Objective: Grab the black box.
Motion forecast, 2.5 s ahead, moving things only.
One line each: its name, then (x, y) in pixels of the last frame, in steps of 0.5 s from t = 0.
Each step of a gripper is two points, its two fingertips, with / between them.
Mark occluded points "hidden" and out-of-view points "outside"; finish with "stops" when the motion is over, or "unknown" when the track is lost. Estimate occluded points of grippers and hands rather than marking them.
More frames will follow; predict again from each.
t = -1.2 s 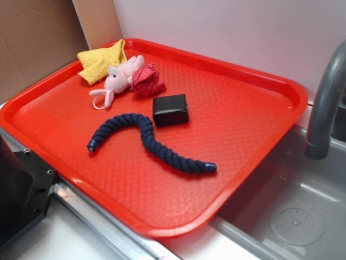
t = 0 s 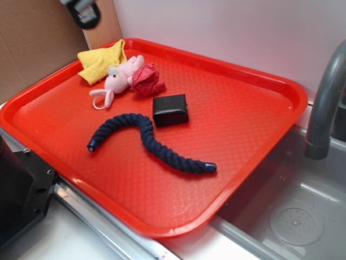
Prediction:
black box: (170, 110) (170, 110) (170, 110) (152, 92) (134, 73) (117, 55)
dark blue rope: (149, 141) (149, 141) (149, 141) (146, 142) (144, 142) (141, 143)
robot's right gripper: (78, 2)/(94, 20) (144, 31)/(148, 57) (167, 66)/(167, 93) (182, 108)/(177, 134) (184, 109)/(182, 133) (139, 66)/(148, 86)

